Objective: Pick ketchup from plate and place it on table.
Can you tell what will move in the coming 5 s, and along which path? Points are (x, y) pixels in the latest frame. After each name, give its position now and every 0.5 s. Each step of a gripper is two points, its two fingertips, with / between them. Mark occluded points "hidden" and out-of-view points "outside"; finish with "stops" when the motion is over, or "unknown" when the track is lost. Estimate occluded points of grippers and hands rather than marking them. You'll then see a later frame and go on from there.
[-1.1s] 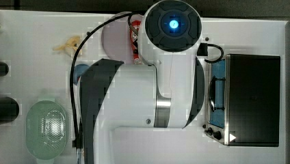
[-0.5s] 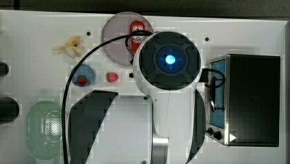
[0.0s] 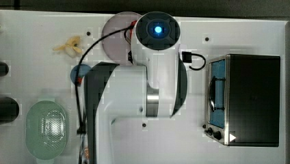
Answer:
red ketchup bottle: (137, 43) (137, 43) hidden hidden hidden hidden hidden (138, 40) hidden hidden (153, 92)
robot gripper: (135, 51)/(163, 53) (135, 46)/(159, 48) (133, 44)/(155, 43) (131, 40)/(151, 39) (130, 40)/(148, 38) (130, 40)/(145, 38) (132, 39)/(143, 38) (132, 34)/(144, 33) (142, 48)/(156, 49) (151, 70)/(165, 74) (148, 84)/(161, 88)

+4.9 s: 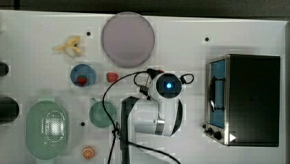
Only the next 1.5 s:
robot gripper: (150, 83)/(161, 87) (145, 85)/(160, 91) (144, 81)/(165, 88) (144, 76)/(169, 85)

